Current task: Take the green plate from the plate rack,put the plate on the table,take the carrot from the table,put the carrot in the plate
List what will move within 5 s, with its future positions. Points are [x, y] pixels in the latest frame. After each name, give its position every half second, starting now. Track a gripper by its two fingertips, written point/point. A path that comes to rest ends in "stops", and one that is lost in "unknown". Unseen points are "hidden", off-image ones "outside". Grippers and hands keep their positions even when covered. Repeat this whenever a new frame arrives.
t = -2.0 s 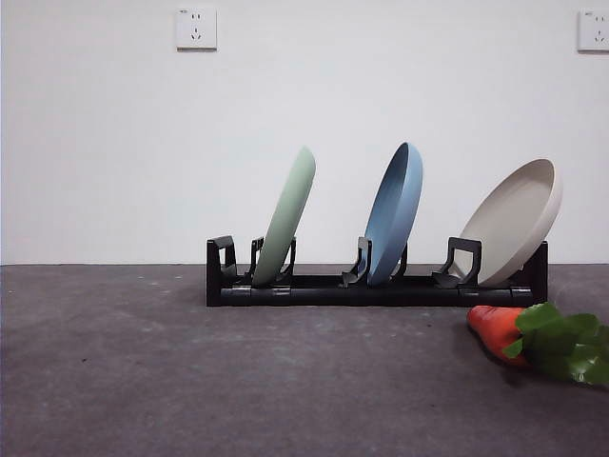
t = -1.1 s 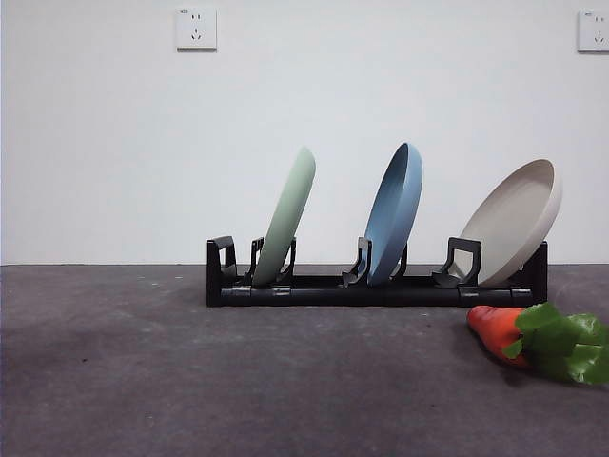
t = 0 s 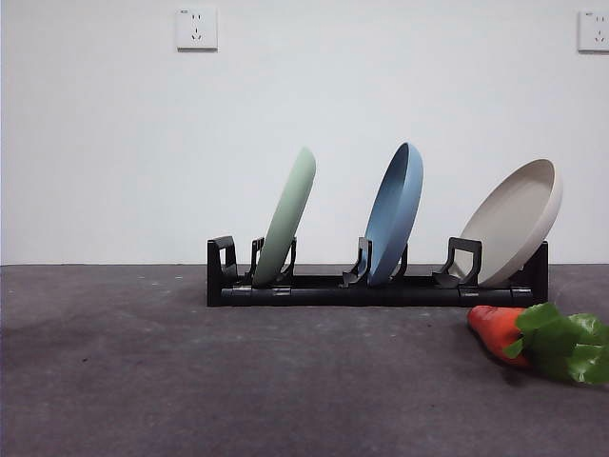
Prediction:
green plate: [285, 216] [285, 216] [285, 216] [285, 216] [291, 208] [287, 141] [270, 128] [272, 234] [279, 312] [288, 341] [294, 347]
black plate rack: [377, 280] [377, 280] [377, 280] [378, 280] [385, 280] [390, 280] stops
blue plate: [392, 214] [392, 214] [392, 214] [393, 214] [399, 214] [404, 214] stops
beige plate: [508, 224] [508, 224] [508, 224] [509, 224] [516, 224] stops
left gripper: outside [204, 57]/[250, 2] [282, 136]/[338, 107] [297, 185]/[342, 176] [309, 169]/[318, 171] [304, 92]/[313, 93] [292, 87]/[300, 91] [299, 223]/[303, 236] [299, 322]/[303, 342] [293, 343]/[308, 394] [291, 41]/[347, 57]

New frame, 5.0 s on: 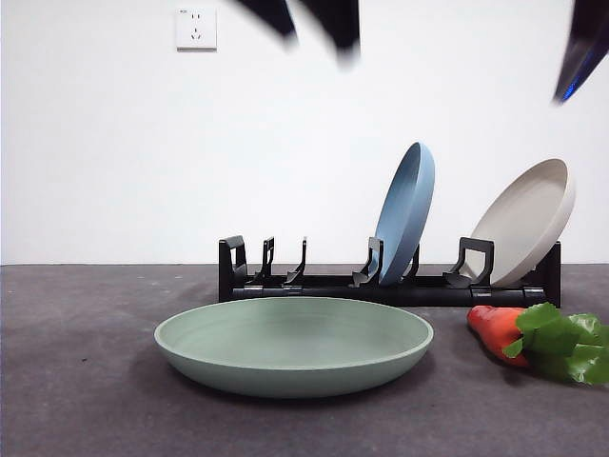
orange carrot with green leaves: [539, 342] [539, 342] [546, 337] [523, 254] [365, 208] [323, 326] [328, 333] stops
right gripper: [559, 103]/[607, 119] [468, 284]/[571, 298] [492, 351]/[547, 336] [473, 265]/[528, 255] [310, 210]/[366, 208] [271, 339]/[323, 326] [279, 354]/[332, 338] [256, 249]/[345, 258] [328, 28]/[418, 75] outside outside

